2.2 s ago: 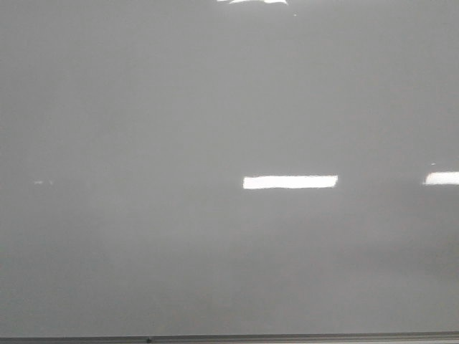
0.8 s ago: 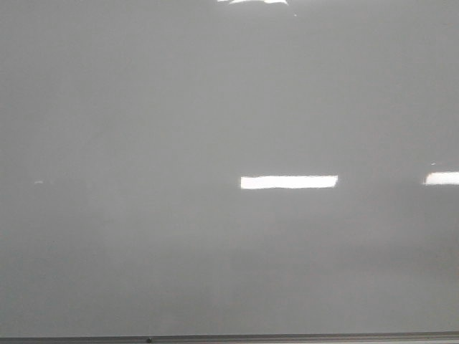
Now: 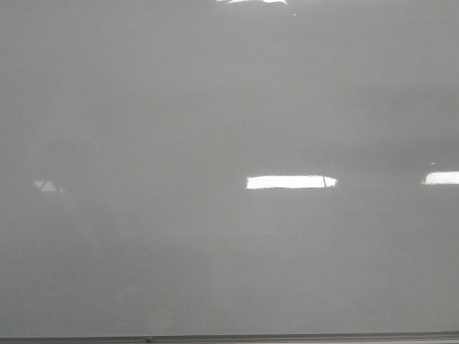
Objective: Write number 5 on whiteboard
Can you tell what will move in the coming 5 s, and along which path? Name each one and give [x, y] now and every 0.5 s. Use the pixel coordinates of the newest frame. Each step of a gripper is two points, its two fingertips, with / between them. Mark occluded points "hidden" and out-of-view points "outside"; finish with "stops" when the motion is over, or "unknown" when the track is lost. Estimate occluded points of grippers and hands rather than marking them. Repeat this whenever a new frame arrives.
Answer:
black and white taped marker: hidden hidden hidden hidden hidden hidden [2, 90] [70, 113] [154, 132] [189, 134] [203, 131]
left gripper: outside outside outside outside outside outside outside [67, 168]/[85, 154] [104, 181]/[123, 166] [139, 183]/[158, 168] [160, 176]/[178, 159]
right gripper: outside outside outside outside outside outside outside outside [343, 113]/[317, 86] [310, 122]/[284, 96] [257, 136]/[232, 113]

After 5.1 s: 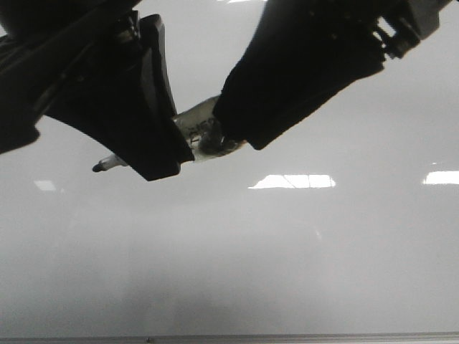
black and white taped marker: [205, 130] [285, 119] [392, 108] [373, 77] [319, 43] [279, 43] [247, 110] [299, 129] [237, 178] [261, 65] [263, 83]
left gripper: [164, 174]/[182, 158] [170, 191]/[176, 120] [166, 187]/[178, 130] [97, 139]/[112, 114] [3, 95]/[10, 60] outside outside outside outside outside outside
right gripper: [247, 139]/[222, 116] [332, 135]/[305, 108] [440, 131]/[417, 98] [417, 97]/[398, 68] [348, 57]/[335, 36] [300, 55]/[290, 39] [268, 123]/[257, 107] [322, 146]/[311, 128] [261, 196]/[248, 180] [279, 86]/[269, 70] [281, 104]/[270, 88]

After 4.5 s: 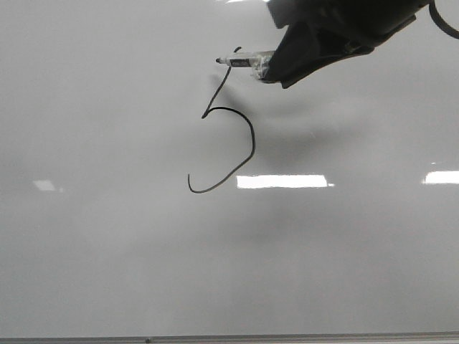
black and white taped marker: [262, 62] [263, 83] [286, 64] [295, 48] [235, 53] [208, 54] [200, 54] [191, 54] hidden hidden hidden
left gripper: outside outside outside outside [135, 130]/[153, 57] [152, 108]/[171, 60] [161, 87]/[180, 64] [149, 87]/[168, 64] outside outside outside
right gripper: [280, 83]/[270, 67] [281, 104]/[270, 88] [319, 92]/[302, 72] [345, 82]/[322, 59] [304, 96]/[275, 68] [287, 101]/[255, 72] [304, 86]/[274, 56] [330, 64]/[300, 34] outside outside outside

